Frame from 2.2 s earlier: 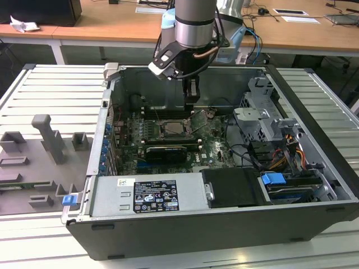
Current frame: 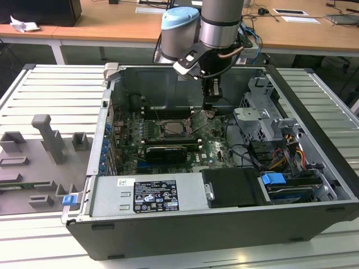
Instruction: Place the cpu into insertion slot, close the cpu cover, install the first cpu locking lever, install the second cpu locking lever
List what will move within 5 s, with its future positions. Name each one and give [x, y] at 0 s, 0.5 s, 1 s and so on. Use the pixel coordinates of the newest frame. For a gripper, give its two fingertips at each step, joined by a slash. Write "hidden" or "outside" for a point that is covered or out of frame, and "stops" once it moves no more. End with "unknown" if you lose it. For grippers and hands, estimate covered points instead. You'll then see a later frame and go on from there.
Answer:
gripper: [207, 111]/[207, 110] [209, 111]/[209, 111] [211, 111]/[211, 111] [212, 111]/[212, 111] [214, 111]/[214, 111] [216, 111]/[216, 111] [216, 112]/[216, 111] [216, 114]/[216, 114] [215, 118]/[215, 117] [208, 118]/[208, 118] [206, 118]/[206, 118]

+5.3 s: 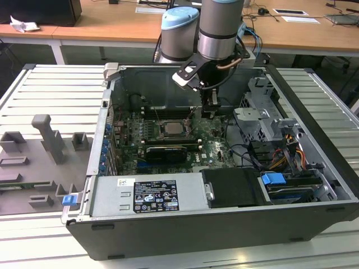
metal cpu socket cover: [192, 119] [192, 119] [191, 119] [190, 119] [189, 119] [188, 119] [188, 118] [187, 118] [186, 118] [179, 125] [174, 128]
gripper: [204, 118]/[204, 118] [203, 118]/[203, 118] [202, 118]/[201, 118] [201, 118]/[201, 118] [200, 118]/[200, 118] [198, 118]/[198, 118] [197, 118]/[197, 118] [195, 118]/[195, 118] [194, 119]/[194, 118] [192, 119]/[192, 118] [189, 119]/[189, 119]

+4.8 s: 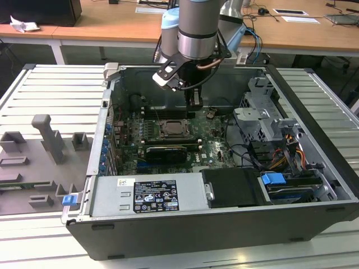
gripper: [190, 119]/[190, 119] [187, 119]/[187, 119] [183, 121]/[183, 121] [179, 122]/[179, 121] [176, 122]/[176, 122] [172, 122]/[172, 122] [172, 122]/[172, 121] [172, 120]/[172, 120] [172, 117]/[172, 117] [173, 113]/[173, 113] [173, 112]/[173, 112]

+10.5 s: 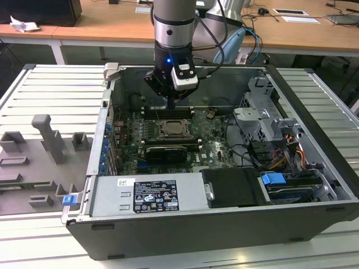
gripper: [171, 110]/[171, 110] [170, 110]/[170, 110] [170, 110]/[170, 110] [170, 110]/[170, 110] [165, 110]/[165, 110] [161, 111]/[161, 111] [152, 112]/[152, 112] [147, 112]/[147, 112] [147, 111]/[147, 111] [148, 108]/[148, 108] [154, 107]/[154, 107]

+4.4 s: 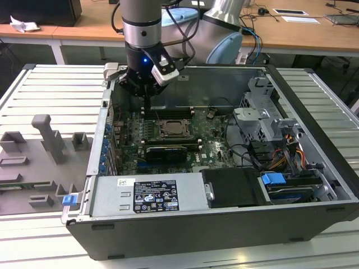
thin metal cpu locking lever: [156, 113] [161, 114] [165, 115] [169, 115] [171, 115] [171, 115] [171, 115] [171, 115] [172, 117] stops
gripper: [147, 108]/[147, 109] [152, 107]/[152, 108] [161, 107]/[161, 107] [169, 108]/[169, 108] [171, 109]/[171, 109] [171, 112]/[171, 112] [172, 112]/[172, 112] [173, 114]/[173, 114] [175, 115]/[175, 115] [178, 117]/[178, 117] [178, 119]/[178, 119]

